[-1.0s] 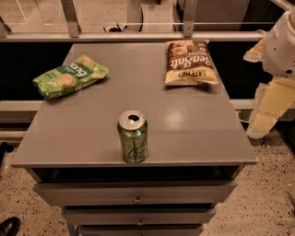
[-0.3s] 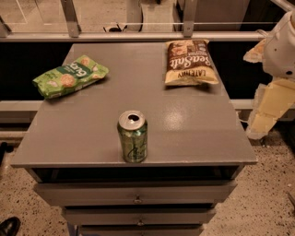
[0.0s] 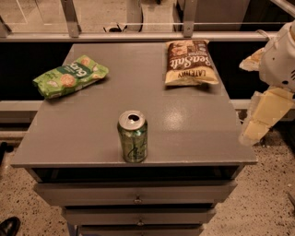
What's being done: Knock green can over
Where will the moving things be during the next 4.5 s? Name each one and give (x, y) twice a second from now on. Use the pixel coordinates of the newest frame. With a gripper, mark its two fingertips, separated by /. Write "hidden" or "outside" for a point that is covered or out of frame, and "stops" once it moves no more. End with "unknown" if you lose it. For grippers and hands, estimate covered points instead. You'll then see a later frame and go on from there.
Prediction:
green soda can: (133, 136) (133, 136) (133, 136) (133, 136) (133, 136) (129, 131) (114, 115) (106, 104) stops
robot gripper: (244, 142)/(241, 65) (215, 152)/(217, 79) (184, 164)/(191, 93) (156, 176)/(168, 105) (139, 171)/(153, 104) (123, 155)/(140, 95) (110, 130)/(131, 77) (105, 111)/(128, 62) (116, 101)/(138, 54) (138, 101)/(156, 50)

